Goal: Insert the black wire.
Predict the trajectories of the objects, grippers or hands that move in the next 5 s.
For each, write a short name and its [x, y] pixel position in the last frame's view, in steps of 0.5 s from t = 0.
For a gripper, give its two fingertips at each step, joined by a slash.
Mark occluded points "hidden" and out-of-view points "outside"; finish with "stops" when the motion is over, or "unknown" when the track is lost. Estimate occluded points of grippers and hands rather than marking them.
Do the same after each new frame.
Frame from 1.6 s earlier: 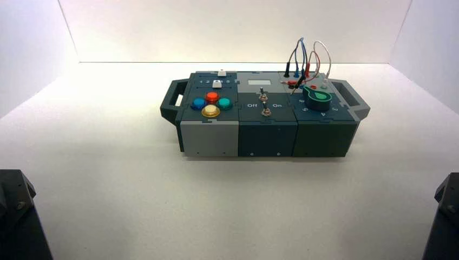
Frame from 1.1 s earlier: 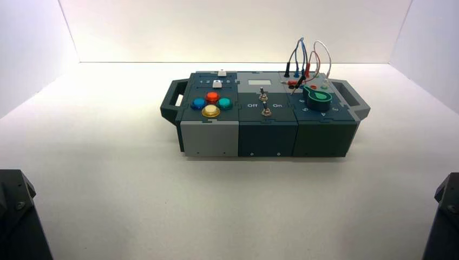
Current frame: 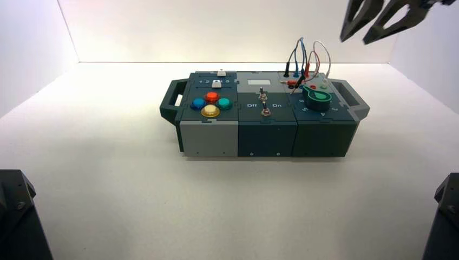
black wire plug: [299, 83] [299, 83] [299, 83] [299, 83] [299, 83] [299, 83] [299, 83] [299, 83] [295, 78] [293, 73] [293, 72]
robot's left gripper: outside outside outside outside [152, 2]/[152, 2] [155, 4]/[155, 4] [160, 6]/[160, 6] stops
robot's right gripper: [333, 29]/[381, 38] [304, 39]/[348, 48] [296, 55]/[338, 64] [294, 60]/[335, 69] [292, 62]/[331, 70] [286, 67]/[323, 75] [285, 72]/[316, 78] [297, 75]/[304, 76] [302, 70]/[302, 70] [295, 63]/[295, 63] [296, 59]/[297, 59]

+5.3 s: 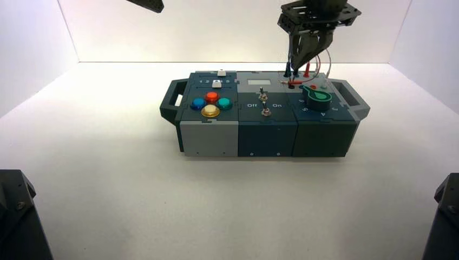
robot's right gripper: [296, 62]/[296, 62] [295, 63]/[295, 63] [294, 68]/[294, 68] [295, 68]/[295, 68] [294, 69]/[294, 69] [293, 73]/[293, 73] [291, 77]/[291, 77] [289, 77]/[293, 76] [285, 64]/[306, 57] [286, 45]/[307, 39] [294, 10]/[318, 7]

